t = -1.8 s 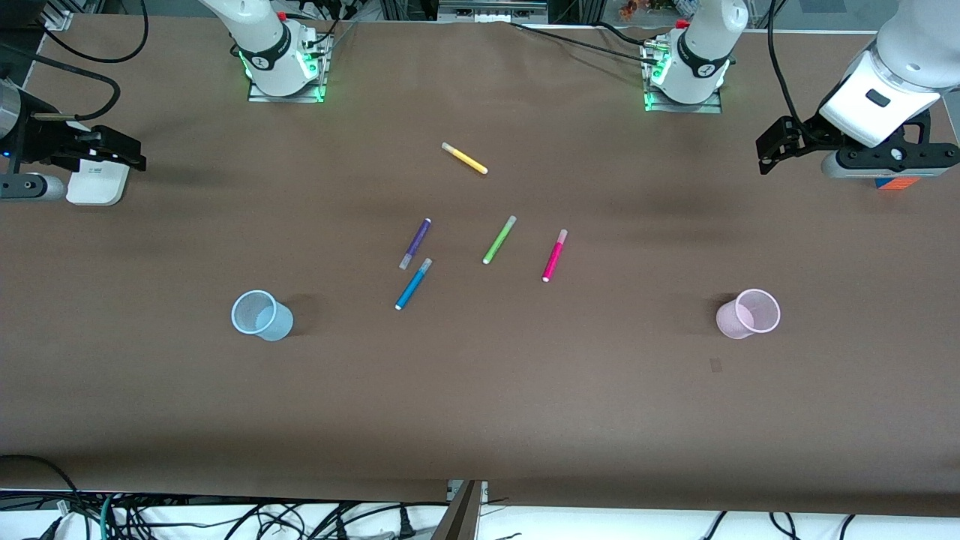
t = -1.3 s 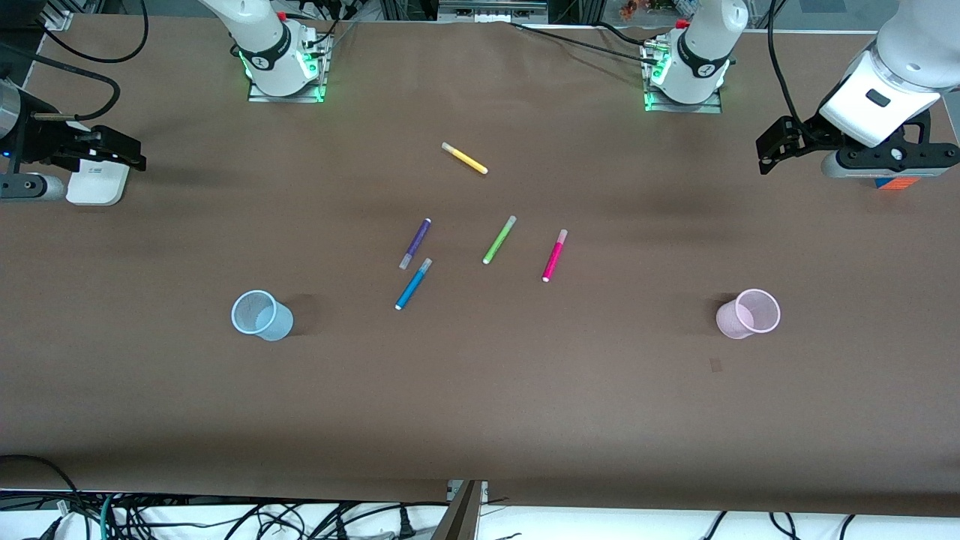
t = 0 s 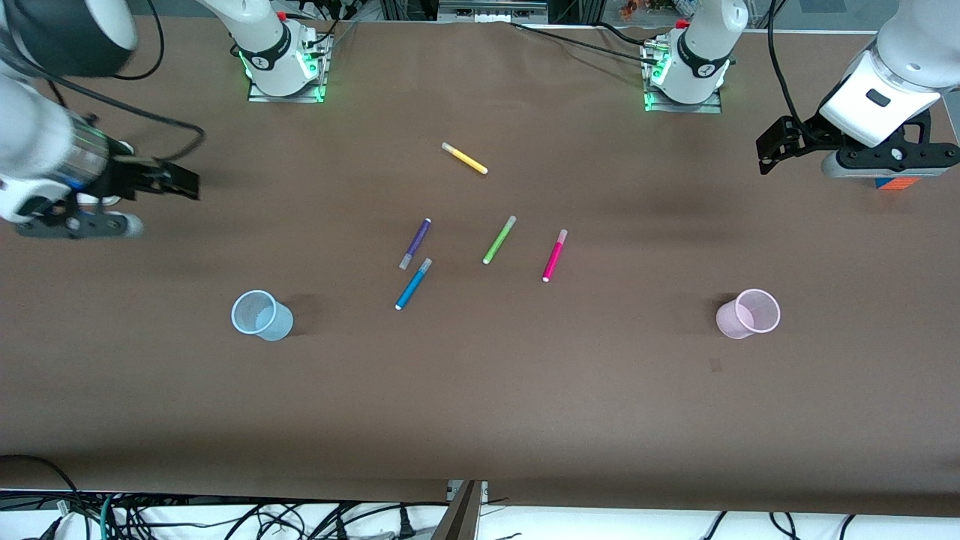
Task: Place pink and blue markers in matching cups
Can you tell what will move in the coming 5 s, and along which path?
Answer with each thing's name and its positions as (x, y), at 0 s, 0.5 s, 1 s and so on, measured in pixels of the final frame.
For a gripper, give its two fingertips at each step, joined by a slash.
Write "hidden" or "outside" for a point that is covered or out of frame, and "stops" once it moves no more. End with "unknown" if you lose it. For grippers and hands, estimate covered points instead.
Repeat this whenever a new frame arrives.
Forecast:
blue marker: (413, 283) (413, 283) (413, 283) (413, 283) (413, 283) (412, 284) (406, 289) (401, 294) (387, 297) (320, 287) (263, 280)
robot's left gripper: (763, 169)/(824, 168) (762, 168)/(823, 167) (710, 169)/(765, 173) (645, 201)/(691, 210) (578, 227)/(617, 240) (543, 230)/(578, 244) (544, 231)/(571, 241) (555, 235)/(561, 237) (571, 226)/(578, 228) (636, 211)/(644, 214) (722, 226)/(729, 232)
robot's right gripper: (139, 196)/(197, 197) (231, 243)/(283, 251) (293, 269)/(337, 283) (355, 280)/(393, 296) (378, 288)/(414, 305) (399, 286)/(434, 301) (408, 290)/(434, 301) (415, 297)/(421, 299) (378, 302)/(385, 305) (291, 289)/(298, 291) (262, 287)/(266, 290)

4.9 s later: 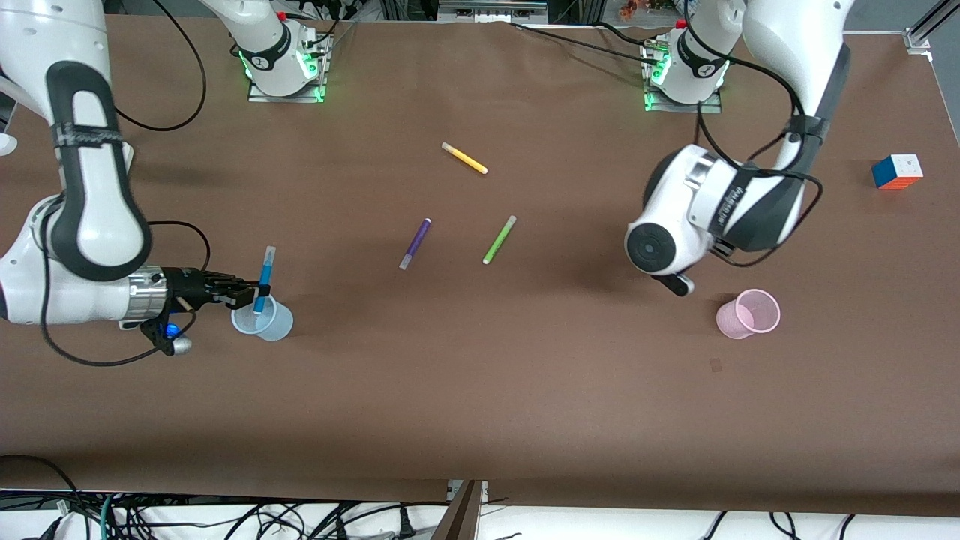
blue marker: (264, 279) (261, 284) (257, 290) (254, 295) (256, 300) (259, 304) stops
pink marker: hidden hidden hidden (794, 288) (779, 297) (765, 307) (752, 315) stops
robot's left gripper: (707, 222)/(714, 227) (782, 239)/(787, 247) (824, 269)/(828, 277) (816, 282)/(819, 290) (798, 285)/(801, 293) (787, 276)/(796, 306) (771, 246)/(801, 281) (715, 227)/(765, 232) (698, 262)/(750, 265) (741, 248)/(798, 255) (780, 190)/(843, 196)
robot's right gripper: (263, 287)/(267, 290) (261, 289)/(264, 292) (258, 290)/(261, 293) (255, 301)/(256, 304) (253, 298)/(258, 311) (238, 304)/(244, 325) (205, 291)/(222, 310) (117, 216)/(167, 226) (88, 174)/(144, 182) (100, 178)/(156, 185) (102, 177)/(159, 184)

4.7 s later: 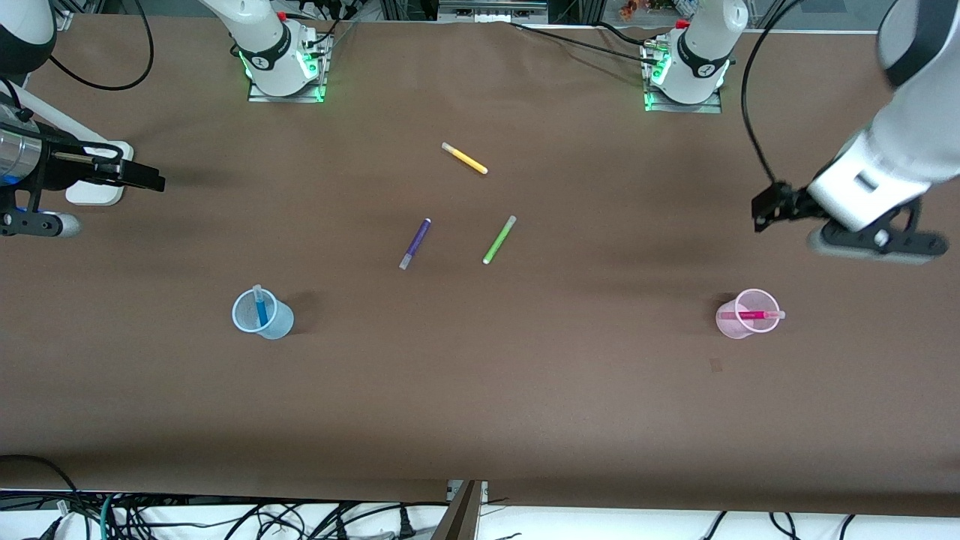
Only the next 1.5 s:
robot's left gripper: (758, 227)/(819, 233) (790, 175)/(852, 179) (774, 180)/(834, 184) (792, 202)/(851, 206)
robot's right gripper: (104, 178)/(159, 185) (99, 172)/(155, 179) (98, 157)/(153, 160) (60, 146)/(121, 148)

